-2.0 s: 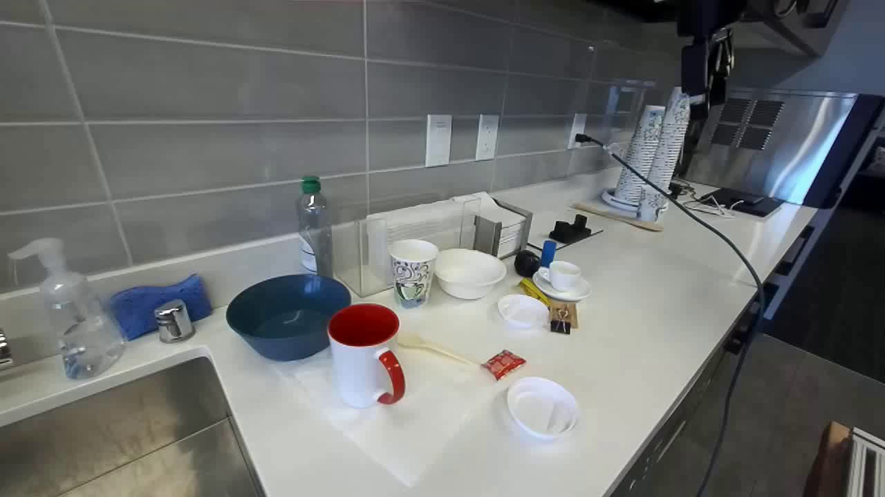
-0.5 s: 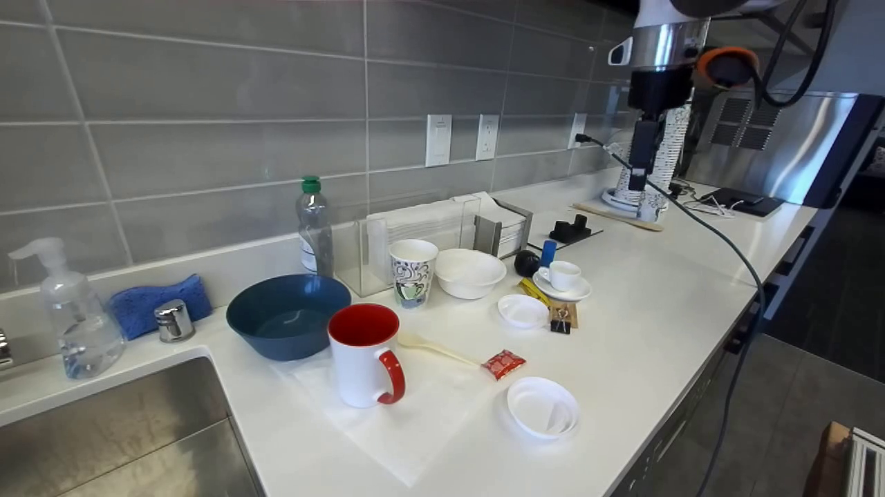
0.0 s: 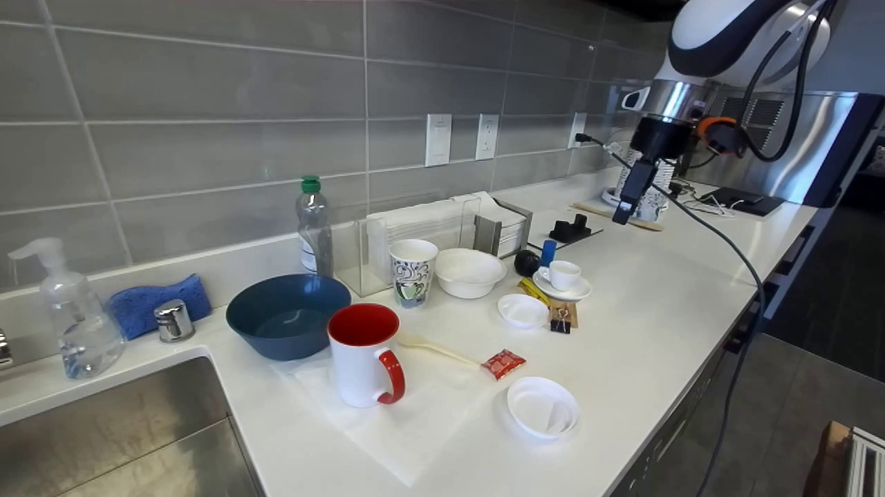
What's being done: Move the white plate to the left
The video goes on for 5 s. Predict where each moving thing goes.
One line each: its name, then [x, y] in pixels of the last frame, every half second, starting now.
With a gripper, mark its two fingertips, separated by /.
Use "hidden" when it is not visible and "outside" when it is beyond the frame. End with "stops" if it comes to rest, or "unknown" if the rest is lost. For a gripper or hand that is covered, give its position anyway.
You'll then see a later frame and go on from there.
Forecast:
gripper: [627, 214]/[620, 223] [624, 230]/[622, 230] [622, 231]/[618, 229] [615, 253]/[607, 246] [597, 269]/[589, 261] [579, 277]/[574, 273] [571, 277]/[567, 272] [571, 281]/[569, 279] stops

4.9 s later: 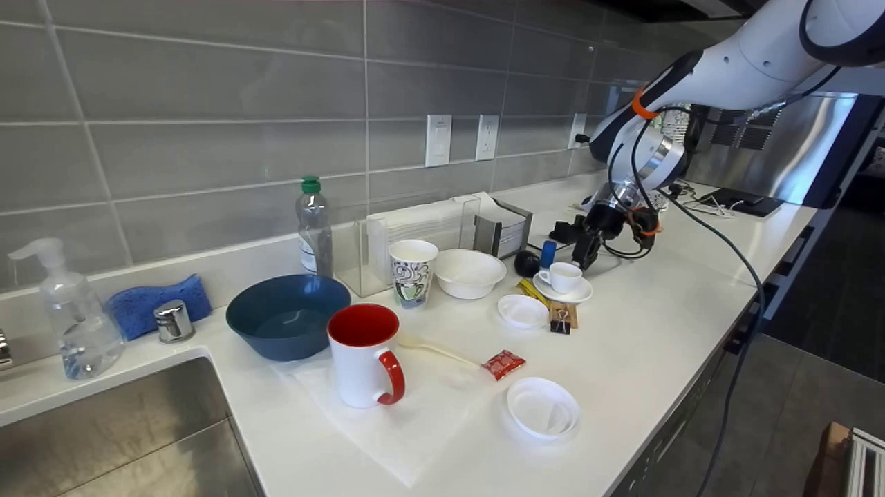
white saucer plate: [563, 286] [567, 287] [555, 271] [543, 253] [531, 248] [524, 258] [510, 271] [486, 289] [462, 307] [452, 315] [447, 319]
small white teacup: [564, 277] [567, 277] [555, 261] [543, 243] [531, 237] [524, 246] [510, 259] [485, 277] [460, 295] [451, 302] [447, 306]
gripper: [573, 283]/[572, 282] [577, 283]/[576, 282] [580, 271]/[579, 269] [568, 249]/[567, 247] [540, 255]/[539, 252] [541, 258]/[540, 255] [520, 277]/[519, 275] [487, 308]/[486, 306] [478, 308]/[477, 306] stops

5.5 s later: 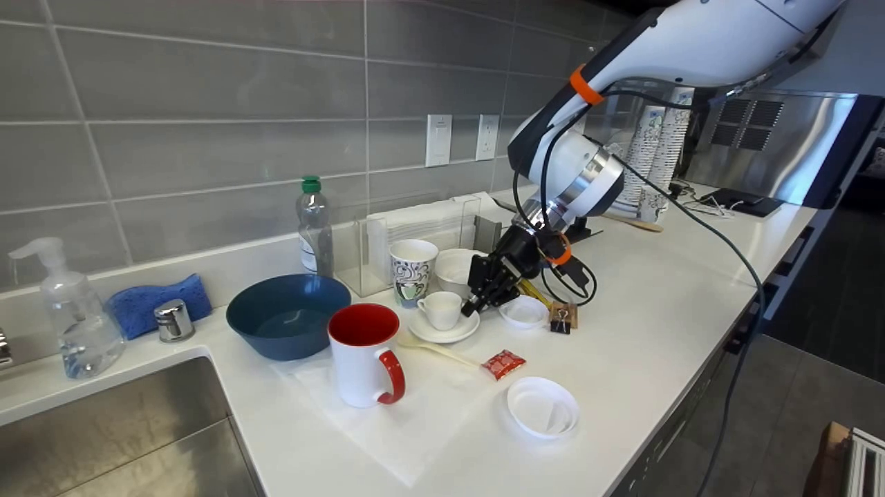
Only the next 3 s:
gripper: [471, 319]/[468, 317] [468, 318]/[466, 316] [471, 321]/[463, 316] [472, 321]/[449, 306] [479, 318]/[451, 298] stops

